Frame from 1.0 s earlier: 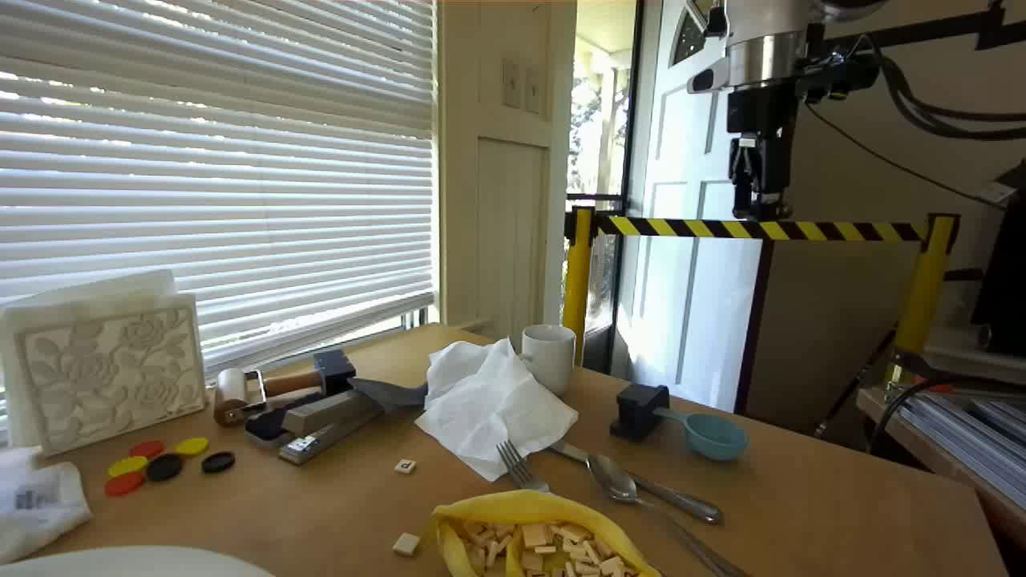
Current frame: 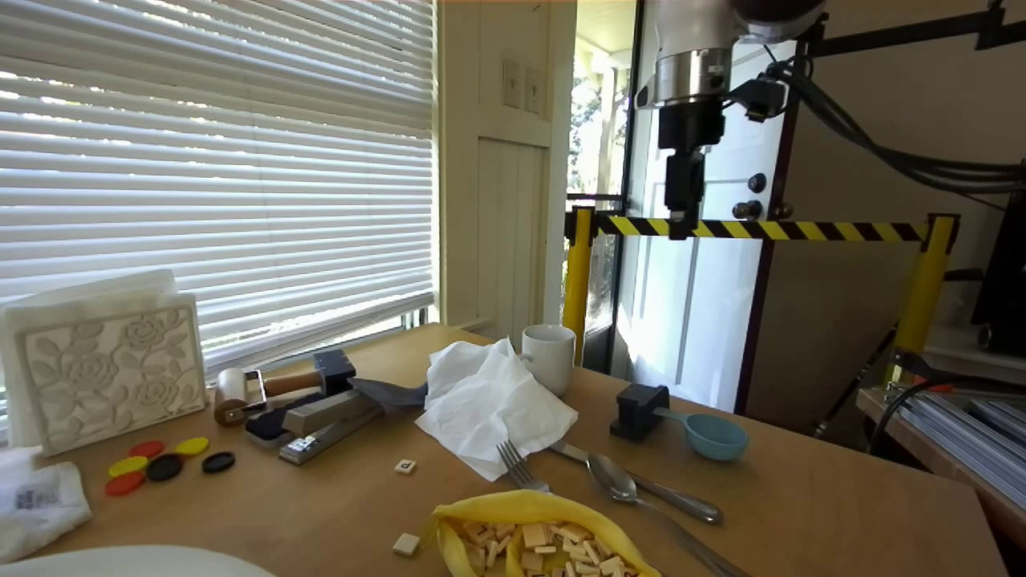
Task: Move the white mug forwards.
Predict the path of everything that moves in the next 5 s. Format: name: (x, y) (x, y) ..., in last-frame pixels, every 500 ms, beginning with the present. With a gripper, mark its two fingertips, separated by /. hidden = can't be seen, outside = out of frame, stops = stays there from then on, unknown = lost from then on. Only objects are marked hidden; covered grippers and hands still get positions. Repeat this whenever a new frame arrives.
white mug: (547, 359) (547, 359) (547, 359) (547, 359) (547, 359) (547, 359) (545, 353) (548, 342) (563, 338) (582, 336) (639, 356)
gripper: (688, 230)/(676, 241) (607, 263)/(572, 270) (597, 286)/(560, 294) (598, 302)/(559, 305) (596, 323)/(558, 328) (579, 340)/(555, 343) (569, 346)/(564, 347) (568, 316)/(564, 316) (557, 290)/(554, 291) (580, 309)/(581, 311) (623, 325)/(626, 327)

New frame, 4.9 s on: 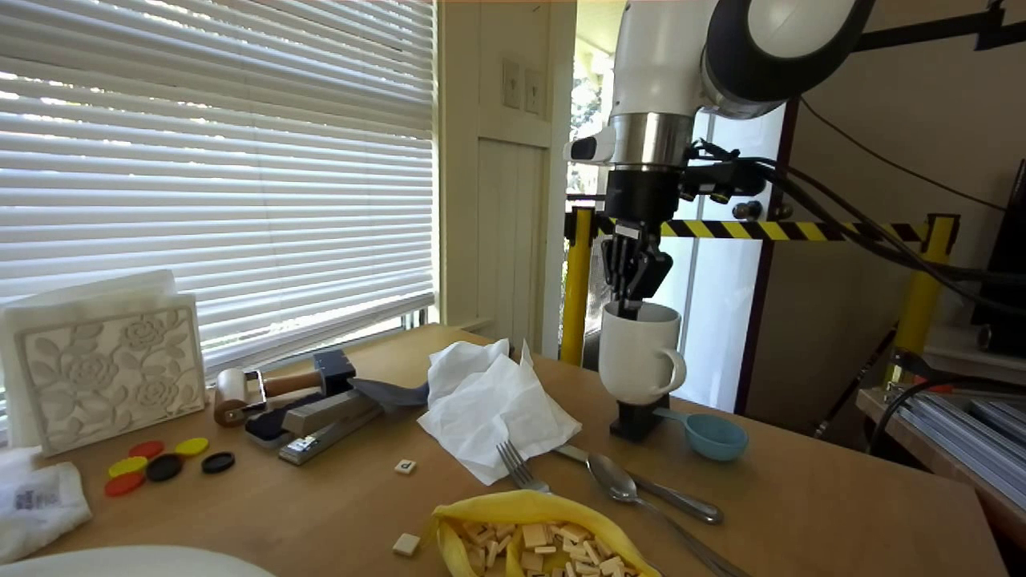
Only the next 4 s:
white mug: (640, 353) (635, 377) (624, 414) stops
gripper: (621, 325)/(625, 327) (618, 346)/(621, 349) (605, 383)/(608, 386) (603, 379)/(607, 382) (606, 386)/(610, 389) (592, 374)/(608, 386) (600, 313)/(629, 334) (676, 287)/(698, 293) (749, 297)/(763, 302)

